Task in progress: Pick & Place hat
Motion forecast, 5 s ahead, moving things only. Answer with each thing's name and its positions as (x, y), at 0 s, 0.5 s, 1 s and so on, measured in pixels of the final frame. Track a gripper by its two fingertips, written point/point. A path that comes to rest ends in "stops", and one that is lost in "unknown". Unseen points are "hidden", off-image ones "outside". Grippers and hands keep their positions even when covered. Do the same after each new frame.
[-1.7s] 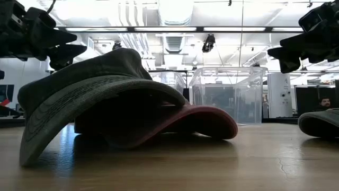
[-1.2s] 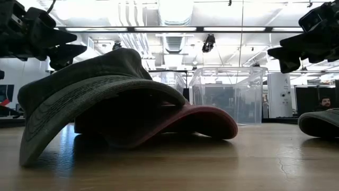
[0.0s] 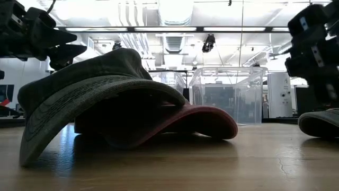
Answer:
olive green cap: (98, 100) (98, 100) (98, 100) (98, 100) (98, 99) (134, 79) (106, 81) (74, 92) (79, 95) (84, 98) (83, 96)
red cap: (156, 122) (156, 122) (156, 122) (157, 122) (160, 122) (211, 127) (190, 127) (159, 125) (167, 125) (176, 125) (170, 124)
gray cap: (324, 123) (324, 123) (324, 123) (324, 123) (323, 123) hidden (322, 123) (319, 123) (315, 123) (312, 124) (300, 110)
robot's left gripper: (85, 55)/(77, 46) (85, 43)/(79, 27) (89, 20)/(83, 5) (123, 13)/outside (178, 22)/outside (291, 83)/(305, 53) (209, 50)/(229, 30) (267, 70)/(284, 47) (277, 117)/(296, 95) (281, 127)/(299, 106) (278, 88)/(282, 84)
robot's right gripper: (284, 55)/(292, 73) (333, 54)/outside outside outside outside outside outside outside outside outside outside

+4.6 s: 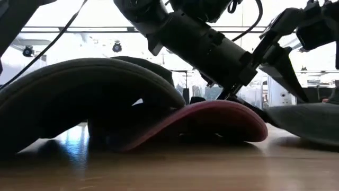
olive green cap: (85, 98) (83, 96) (82, 95) (82, 95) (82, 95) (82, 95) (82, 95) (84, 73) (101, 66) (183, 13) (219, 57)
red cap: (177, 125) (169, 123) (167, 123) (167, 123) (167, 123) (167, 123) (167, 123) (158, 123) stops
gray cap: (311, 124) (297, 107) (274, 103) (250, 103) (226, 102) (221, 102) (221, 102) (221, 102) (221, 102) (221, 102) (224, 103)
robot's left gripper: (284, 120)/(302, 99) (271, 72)/(271, 71) outside (192, 32)/(192, 32) (202, 46)/(210, 39) outside (73, 79)/(62, 81) (53, 110)/(33, 111) (77, 39)/(66, 21) outside outside
robot's right gripper: outside outside outside outside outside outside outside/(218, 24) (58, 7)/(86, 52) outside outside (237, 31)/(237, 31)

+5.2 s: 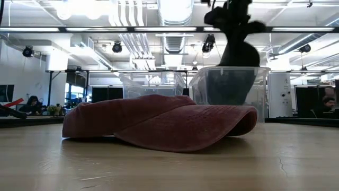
red cap: (159, 122) (159, 122) (159, 122) (159, 122) (157, 122) (150, 120) (145, 118) (128, 104) (123, 59) (156, 42) (166, 56)
clear plastic bin: (153, 98) (153, 98) (153, 98) (153, 98) (153, 98) (153, 98) (153, 98) (153, 98) (153, 98) (155, 98) (162, 99)
robot's left gripper: outside (94, 25)/(102, 11) (104, 39)/(111, 25) (104, 85)/(110, 74) (105, 111)/(110, 100) (114, 119)/(120, 108) (111, 145)/(118, 136) (118, 140)/(124, 131) (136, 27)/(140, 4) outside outside
robot's right gripper: (232, 54)/(232, 54) (227, 64)/(229, 65) (222, 30)/(232, 36) (252, 8)/(275, 24) (221, 94)/(251, 118) (258, 76)/(295, 99) (212, 110)/(239, 134) (168, 71)/(186, 97) (171, 7)/(171, 7) (180, 7)/(180, 7) (177, 27)/(177, 27)

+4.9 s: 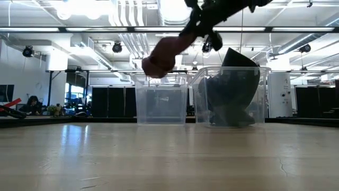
red cap: (165, 55) (169, 59) (159, 97) (161, 101) stops
robot's left gripper: outside outside outside outside outside outside (126, 26)/(121, 12) (118, 41)/(114, 27) (94, 27)/(83, 16) (78, 41)/(65, 32) (86, 54)/(80, 46)
robot's right gripper: (180, 33)/(180, 33) (186, 32)/(186, 32) (164, 62)/(167, 64) (167, 41)/(175, 48) (230, 9)/(232, 23) outside/(256, 14) (271, 20)/(265, 32) (267, 52)/(262, 61) stops

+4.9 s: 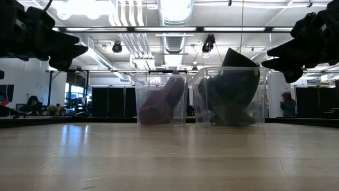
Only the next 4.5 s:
robot's right gripper: (267, 54)/(262, 63) (267, 54)/(262, 63) (268, 53)/(262, 62) (287, 33)/(273, 41) (285, 34)/(272, 42) stops

